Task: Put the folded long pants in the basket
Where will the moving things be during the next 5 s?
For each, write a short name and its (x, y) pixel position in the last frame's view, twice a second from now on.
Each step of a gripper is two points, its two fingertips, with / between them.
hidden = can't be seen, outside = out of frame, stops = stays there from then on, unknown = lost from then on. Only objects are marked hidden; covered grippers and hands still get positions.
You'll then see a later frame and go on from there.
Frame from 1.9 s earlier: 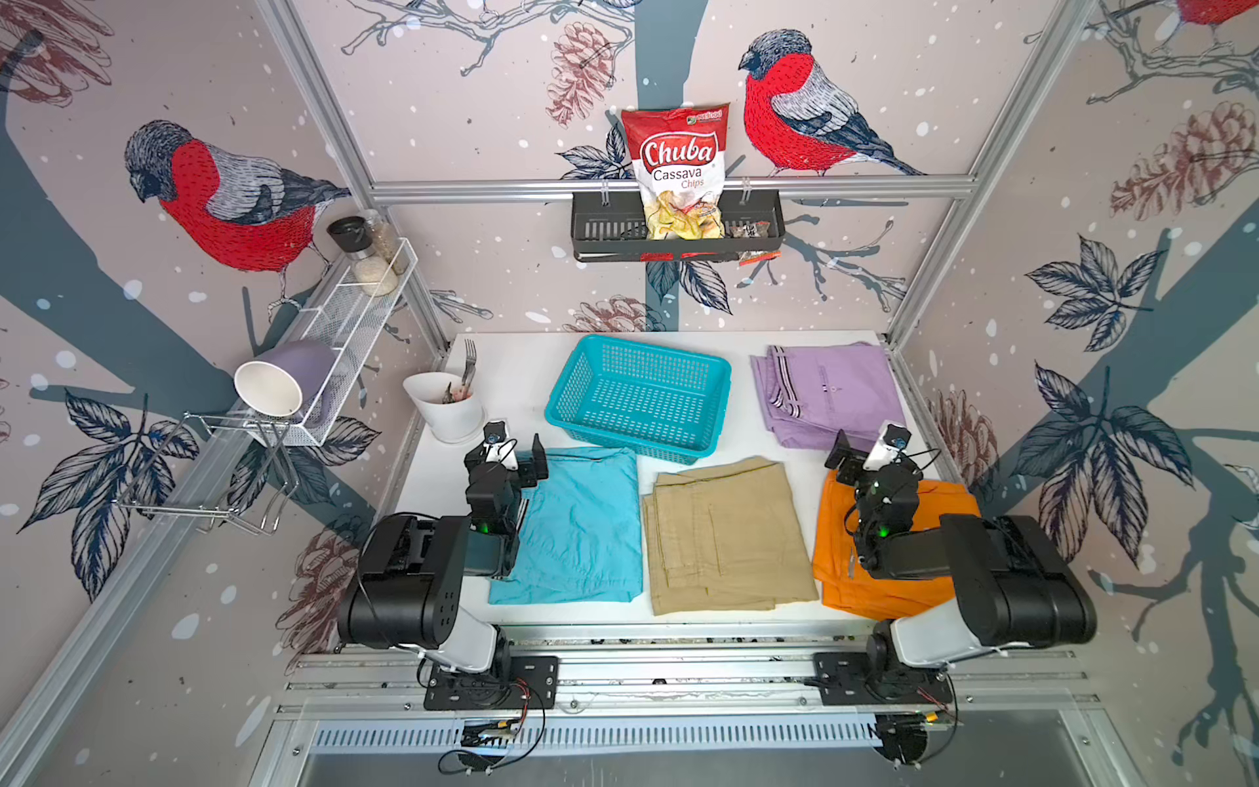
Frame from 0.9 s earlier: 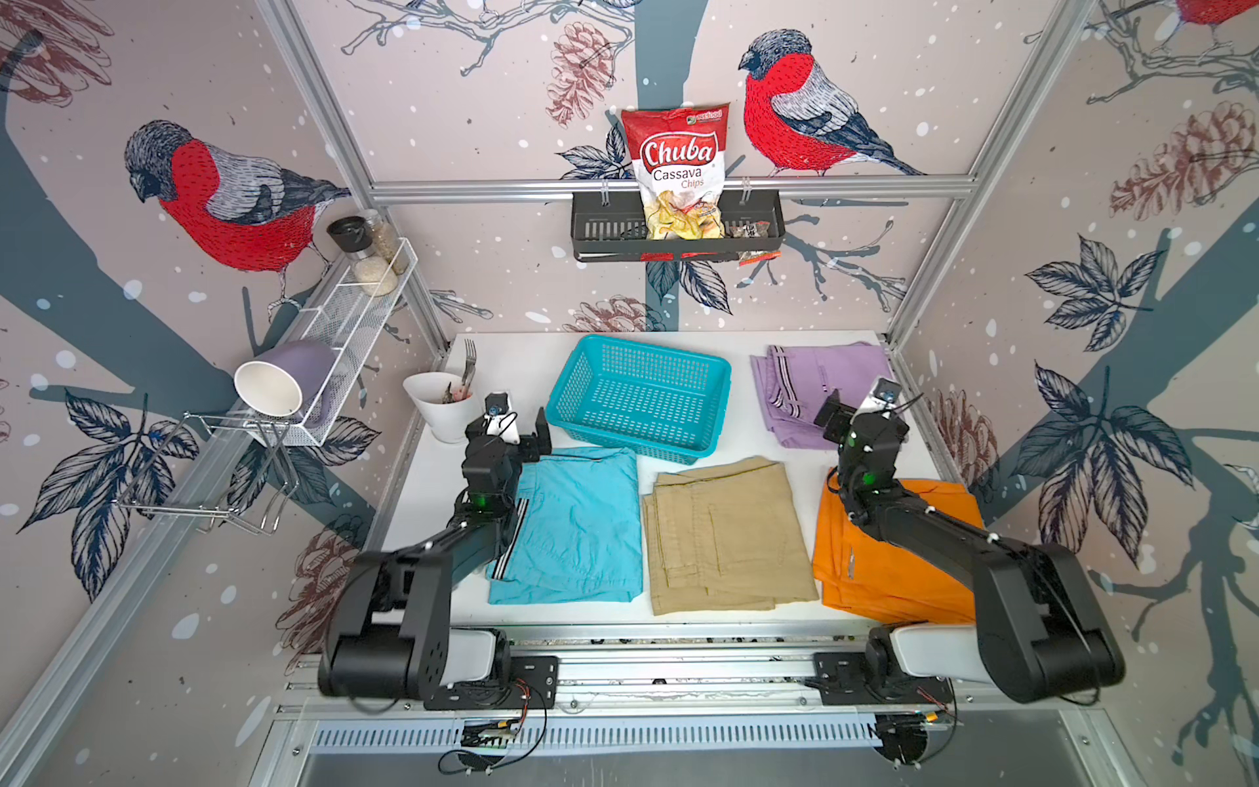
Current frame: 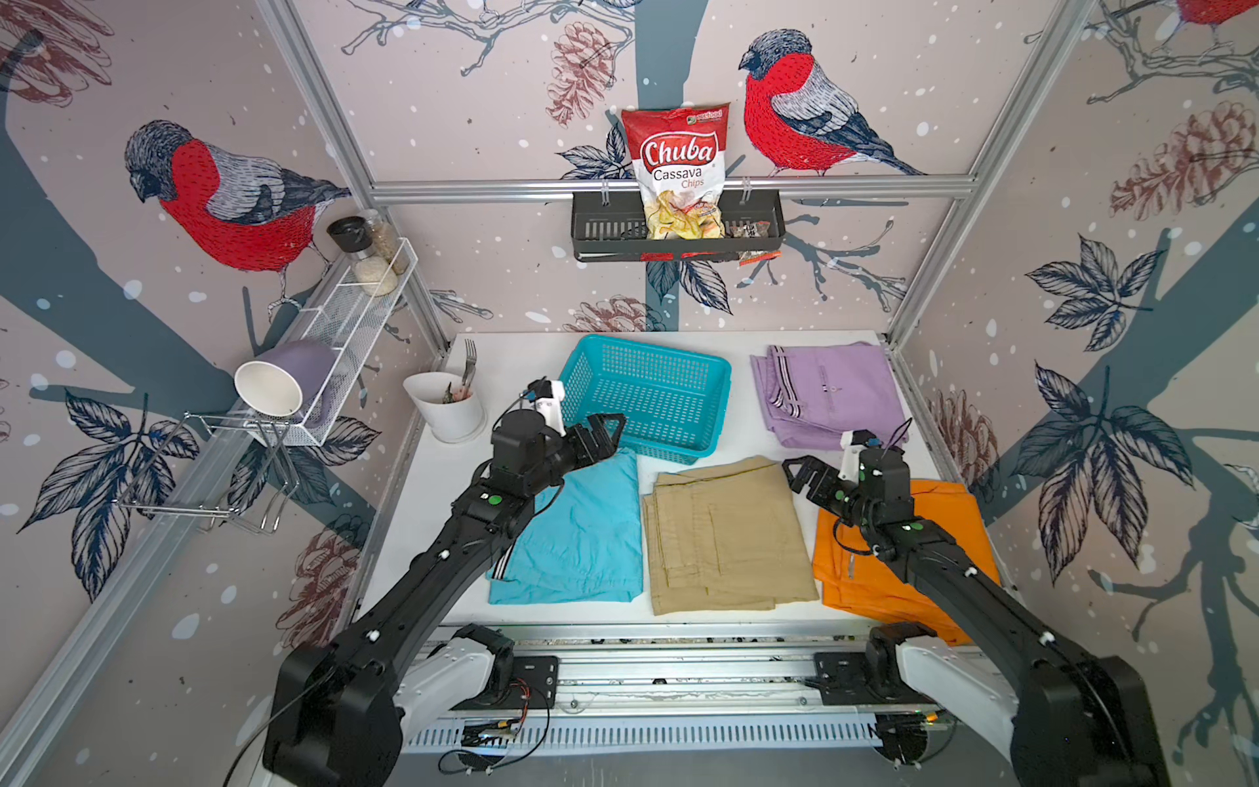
tan folded pants: (728, 535) (730, 535) (738, 532) (744, 531) (747, 528) (751, 518) (751, 481) (695, 390) (663, 370) (648, 376) (647, 383)
robot's left gripper: (589, 430)/(624, 418) (629, 481)/(662, 466) (645, 491)/(682, 479) (664, 511)/(704, 502) (681, 509)/(699, 505) (689, 503)/(693, 502) (702, 479)/(706, 478) (657, 331)/(661, 329) (613, 345)/(617, 343) (597, 350)/(600, 348) (599, 371)/(602, 369)
robot's right gripper: (785, 463)/(819, 483) (768, 487)/(800, 505) (786, 495)/(789, 497) (803, 496)/(806, 498) (801, 488)/(804, 491) (798, 476)/(802, 477) (792, 438)/(796, 439) (751, 365)/(755, 367) (732, 340)/(735, 342) (705, 350)/(708, 351) (697, 368)/(701, 369)

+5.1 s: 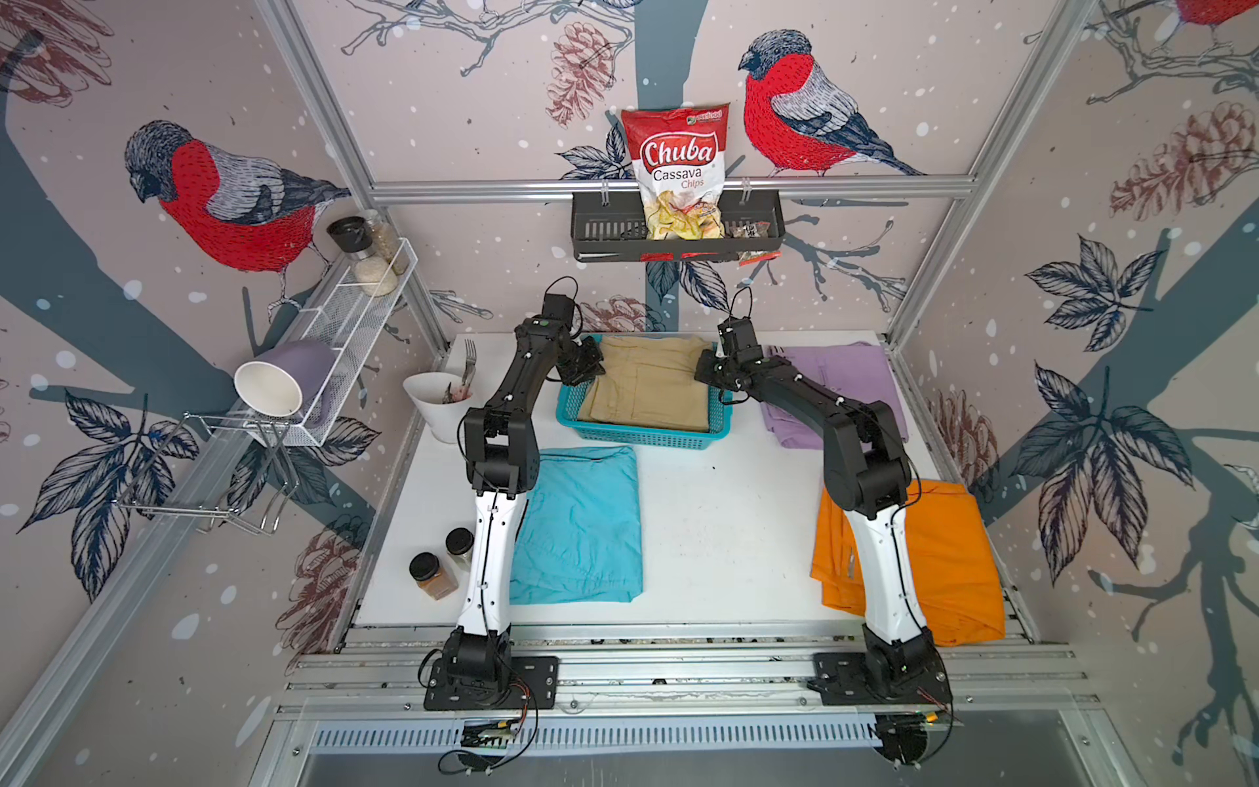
turquoise folded pants: (567, 525) (567, 525) (567, 525) (567, 525) (580, 526) (650, 520) (662, 521) (659, 522) (659, 528) (668, 444) (679, 382)
robot's left gripper: (600, 374)/(603, 372) (581, 366)/(612, 348) (536, 400)/(582, 382) (502, 457)/(550, 443) (507, 462)/(554, 448) (553, 499)/(593, 482) (583, 524)/(619, 511) (621, 508)/(634, 504) (623, 517)/(629, 516) (623, 435)/(629, 434) (639, 362)/(645, 360)
robot's right gripper: (698, 369)/(702, 370) (689, 355)/(714, 362) (672, 400)/(714, 403) (622, 517)/(659, 512) (635, 510)/(637, 510) (710, 503)/(713, 504) (713, 507)/(717, 507) (708, 509)/(711, 509) (699, 508)/(703, 507) (720, 420)/(724, 421) (731, 365)/(734, 366)

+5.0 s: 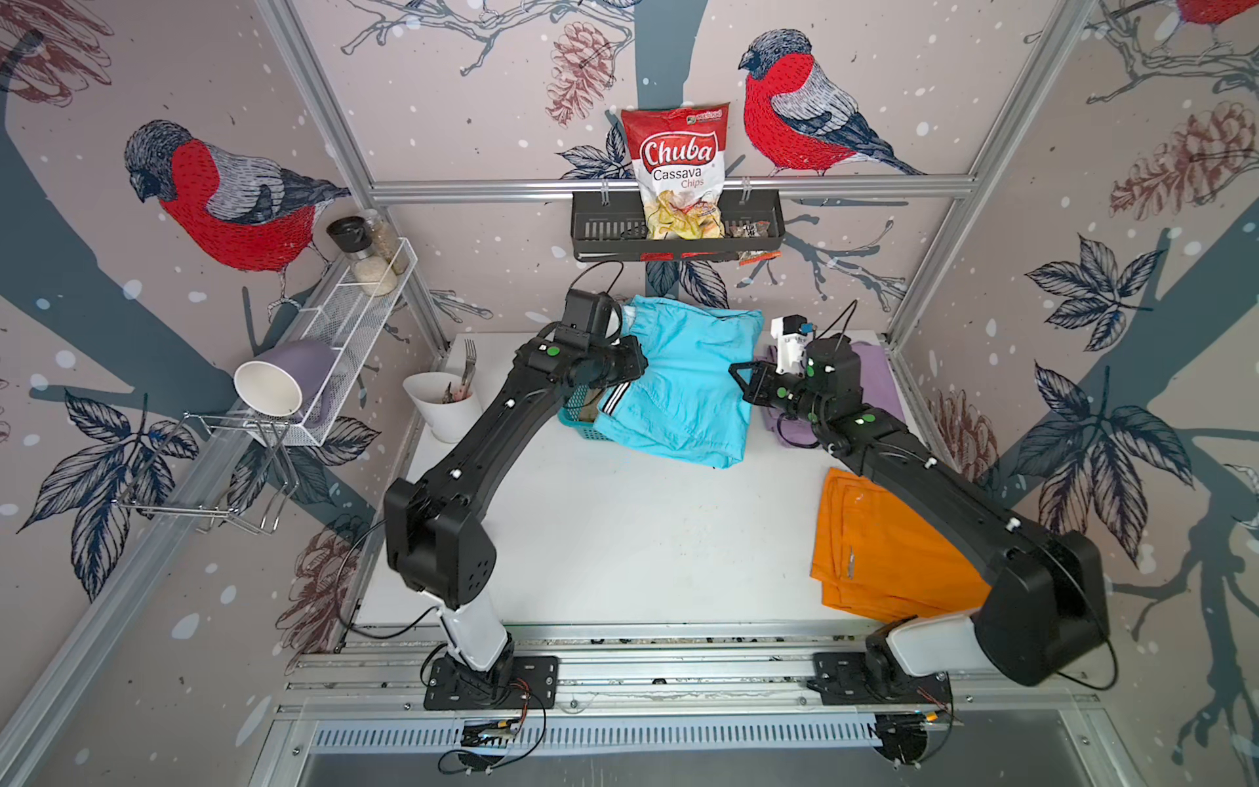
turquoise folded pants: (681, 382) (660, 384) stops
orange folded pants: (907, 557) (907, 557) (907, 557) (907, 557) (907, 557) (907, 557) (907, 557) (907, 557) (907, 557) (907, 557) (841, 560)
robot's left gripper: (638, 363)/(644, 361) (629, 371)/(634, 369) (621, 370)/(627, 368) (621, 375)/(626, 373) (621, 383)/(626, 381) (587, 380)/(622, 364) (652, 408)/(698, 400) (762, 506)/(808, 511) (795, 526)/(838, 529) (835, 528)/(860, 529) (785, 538)/(791, 538)
robot's right gripper: (731, 367)/(734, 368) (705, 360)/(708, 361) (696, 372)/(699, 372) (695, 382)/(699, 382) (695, 386)/(699, 387) (690, 374)/(715, 378) (734, 384)/(775, 389) (810, 446)/(850, 449) (831, 448)/(870, 456) (840, 450)/(880, 461) (826, 452)/(864, 462)

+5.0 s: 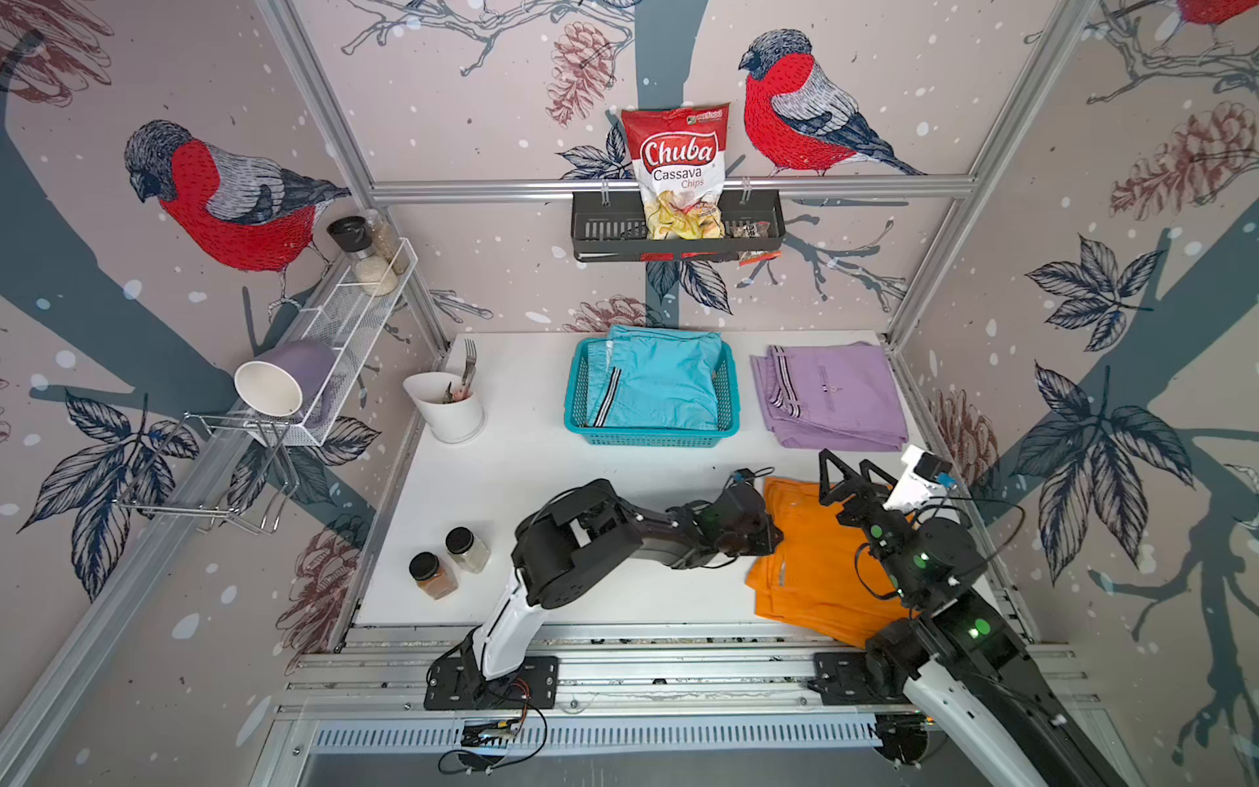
orange folded pants: (836, 561) (724, 533) (694, 542) (685, 546) (681, 547) (672, 531) (660, 442) (666, 379) (653, 382) stops
robot's left gripper: (776, 538)/(781, 537) (663, 522)/(668, 521) (628, 535)/(634, 534) (620, 538)/(625, 537) (616, 539)/(622, 538) (620, 520)/(626, 519) (599, 411)/(605, 408) (617, 345)/(622, 343) (601, 372)/(605, 369) (575, 376)/(601, 362) (574, 386)/(610, 367)
robot's right gripper: (822, 452)/(861, 462) (788, 450)/(826, 465) (751, 482)/(787, 495) (726, 503)/(761, 508) (721, 515)/(739, 516) (722, 510)/(727, 509) (725, 426)/(730, 425) (732, 356)/(737, 357) (705, 372)/(709, 374) (703, 361)/(720, 367) (762, 385)/(794, 407)

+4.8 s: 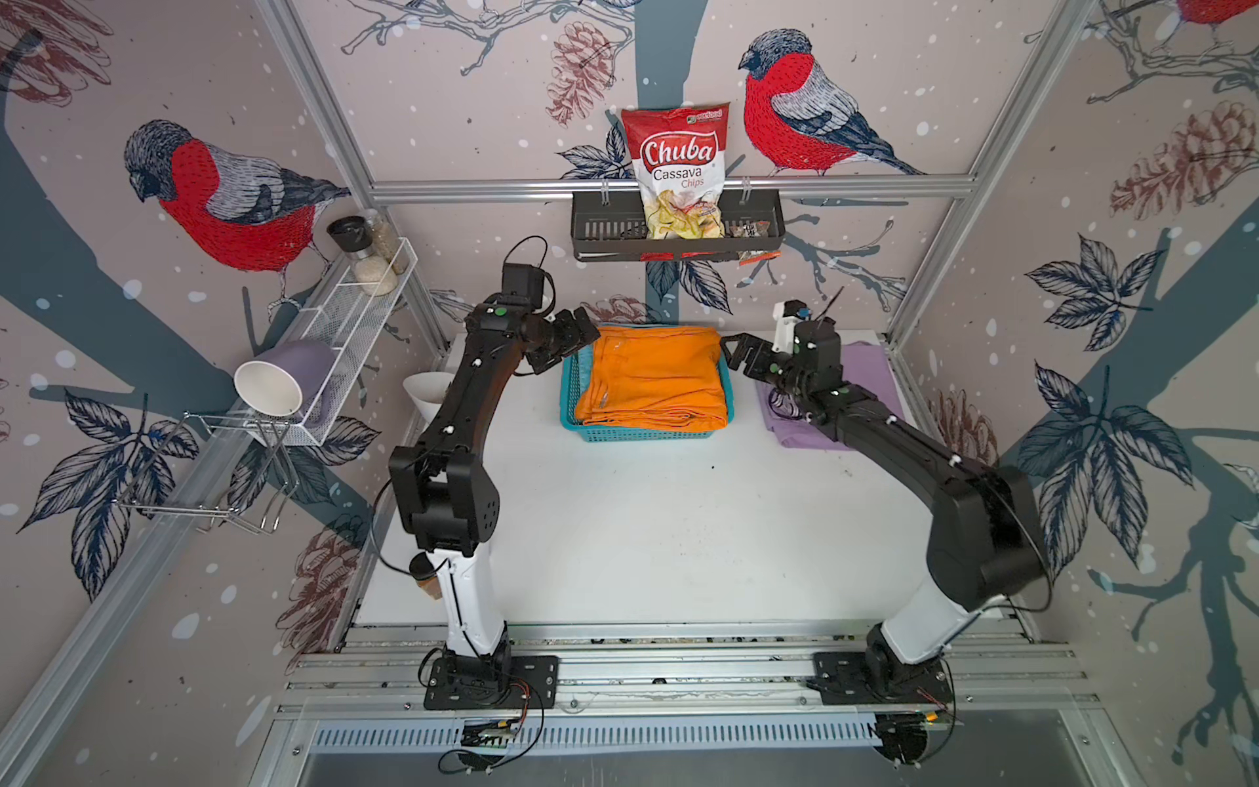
purple folded pants: (828, 395) (828, 395) (828, 395) (824, 389) (818, 402) (813, 456) (808, 482) (798, 496) (788, 502) stops
robot's left gripper: (563, 359)/(599, 336) (611, 395)/(648, 384) (620, 384)/(659, 380) (623, 387)/(662, 382) (637, 393)/(675, 391) (653, 452)/(691, 445) (676, 484)/(717, 483) (699, 508)/(737, 507) (701, 502)/(739, 500) (687, 498)/(727, 493) (714, 491)/(750, 488)
robot's right gripper: (721, 341)/(755, 353) (782, 439)/(808, 471) (807, 424)/(827, 458) (801, 406)/(812, 425) (802, 431)/(803, 434) (798, 495)/(801, 497) (800, 527)/(802, 530) (782, 530)/(783, 532) (765, 527)/(776, 537) (759, 529)/(775, 538) (766, 516)/(797, 530)

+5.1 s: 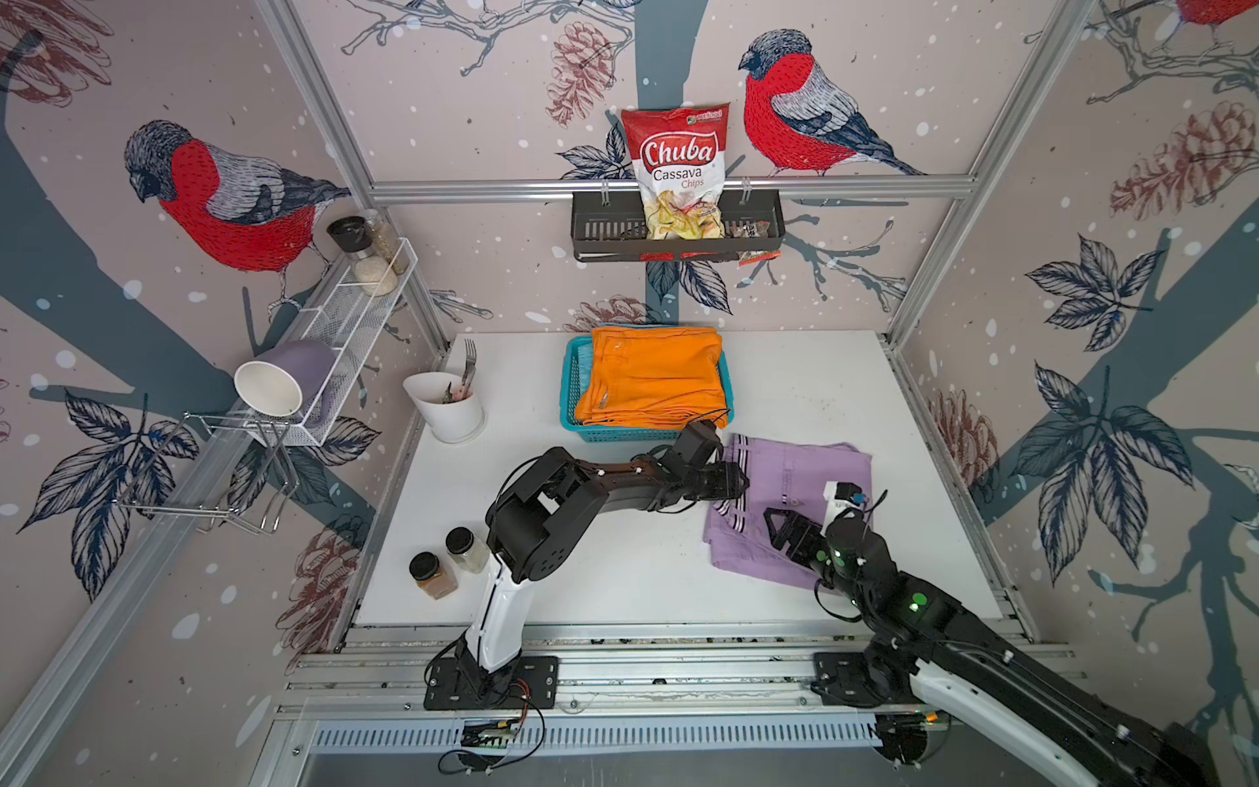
purple folded pants: (787, 512) (746, 518) (727, 516) (722, 517) (728, 512) (711, 453) (696, 395) (672, 376) (656, 367) stops
robot's left gripper: (720, 491)/(747, 489) (688, 501)/(691, 500) (658, 500)/(662, 499) (661, 502)/(664, 501) (684, 494)/(688, 494) (650, 414)/(653, 413) (630, 365)/(633, 362) (612, 337)/(614, 334) (597, 365)/(599, 362) (590, 368)/(592, 365) (570, 382)/(593, 351)
robot's right gripper: (766, 511)/(797, 527) (791, 491)/(820, 513) (781, 510)/(813, 534) (784, 510)/(786, 512) (779, 498)/(782, 499) (785, 443)/(788, 444) (765, 372)/(768, 374) (725, 364)/(727, 365) (714, 368)/(716, 369) (707, 356)/(710, 357) (713, 362)/(726, 366)

